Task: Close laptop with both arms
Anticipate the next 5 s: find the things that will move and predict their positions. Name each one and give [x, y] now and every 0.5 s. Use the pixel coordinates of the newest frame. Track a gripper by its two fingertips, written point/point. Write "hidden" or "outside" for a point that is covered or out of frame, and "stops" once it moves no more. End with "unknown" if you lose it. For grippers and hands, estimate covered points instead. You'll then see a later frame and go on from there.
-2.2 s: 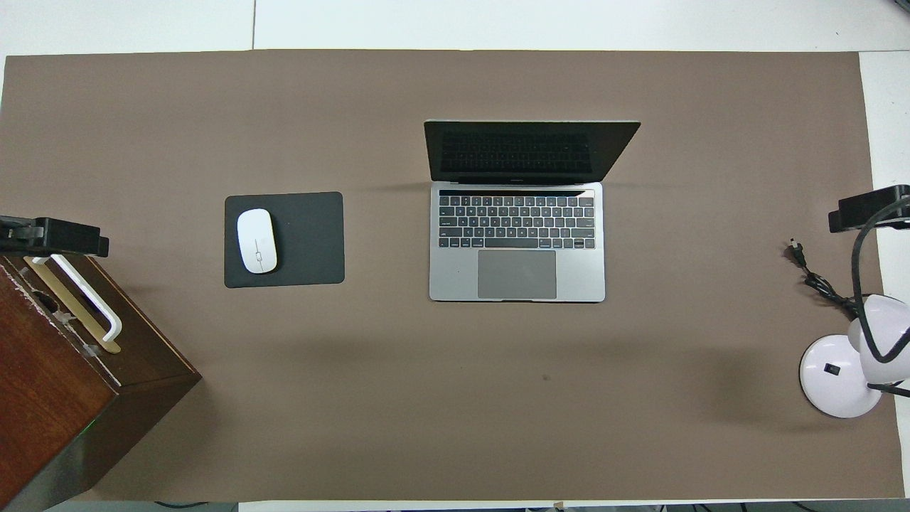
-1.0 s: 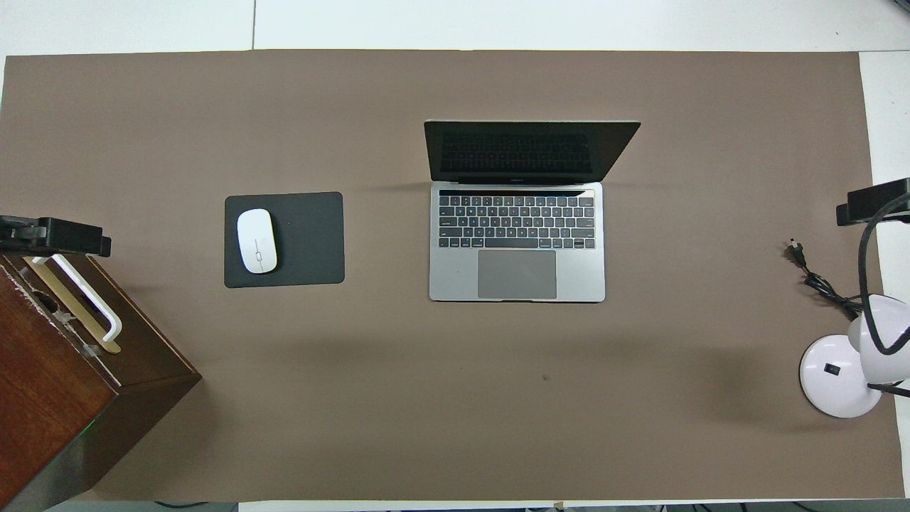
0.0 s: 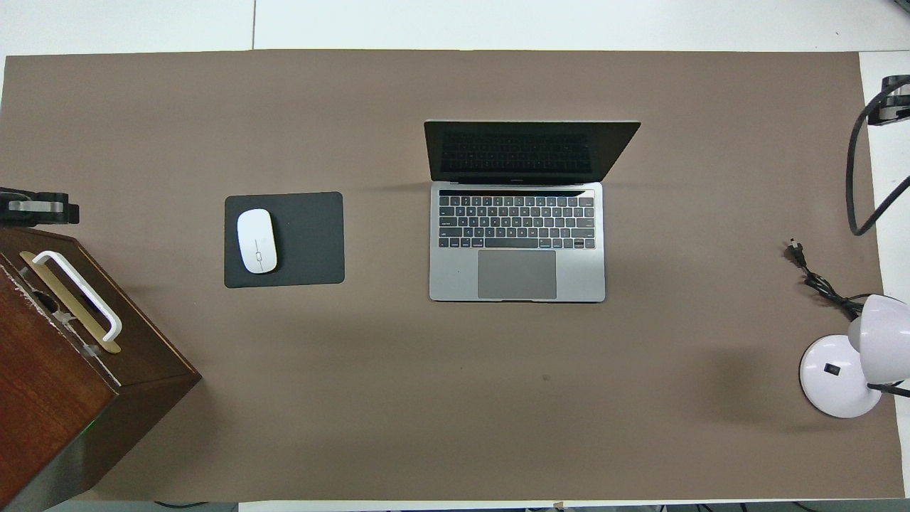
robot's left gripper: [67, 211]/[66, 211] [74, 169]/[73, 169] [175, 162]/[174, 162] [268, 201]/[268, 201] [350, 231]/[349, 231] [413, 250]/[413, 250] [437, 256]/[436, 256] [439, 258]/[438, 258] [438, 264]/[438, 264] [444, 271]/[444, 270] [445, 272]/[444, 272]
robot's right gripper: [877, 113]/[876, 113] [863, 61]/[862, 61] [777, 23]/[776, 23] [666, 28]/[665, 28] [577, 56]/[576, 56] [550, 75]/[549, 75] [544, 79]/[543, 79] [543, 88]/[542, 88] [539, 99]/[539, 99] [535, 111]/[534, 111] [523, 141]/[523, 141]

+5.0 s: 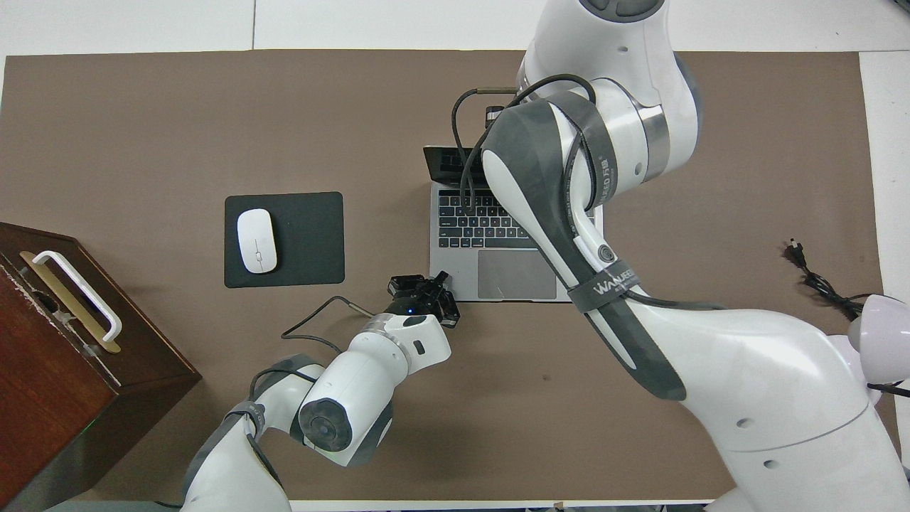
silver laptop: [522, 222] [519, 239] stops
robot's right gripper: [522, 142]/[521, 142] [515, 169]/[514, 169] [523, 189]/[523, 189] [525, 196]/[525, 196] [526, 206]/[525, 206] stops

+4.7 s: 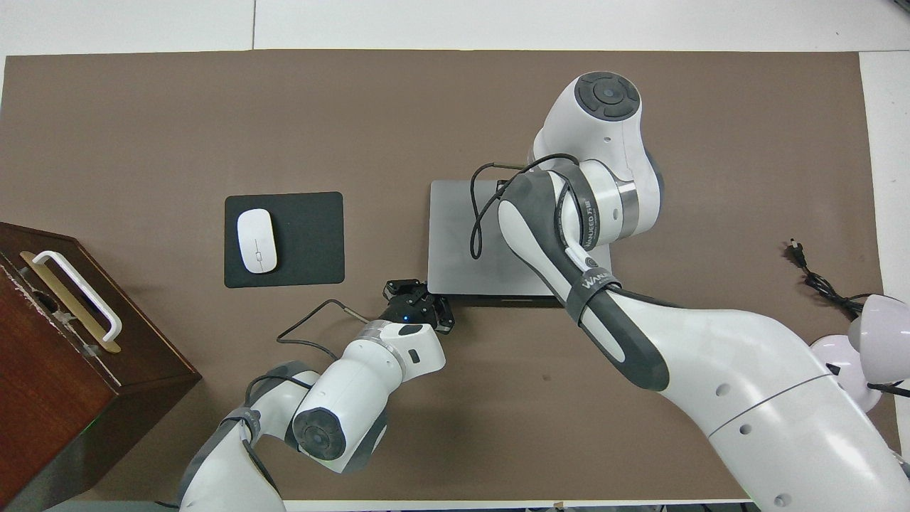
robot's left gripper: [440, 276]/[440, 276] [440, 276]/[440, 276] [440, 276]/[440, 276] [427, 272]/[426, 272] [406, 271]/[405, 270] [348, 267]/[348, 267] [226, 249]/[225, 249] [153, 238]/[102, 229] [103, 227]/[28, 229] [78, 210]/[0, 215] [85, 234]/[5, 239]
robot's right gripper: [523, 213]/[522, 213] [522, 211]/[522, 211] [546, 187]/[545, 187] [635, 140]/[608, 137] [763, 97]/[692, 95] [815, 123]/[734, 121] [851, 167]/[763, 164] [898, 176]/[811, 171] outside/[856, 163] outside/[859, 165] outside/[839, 188]

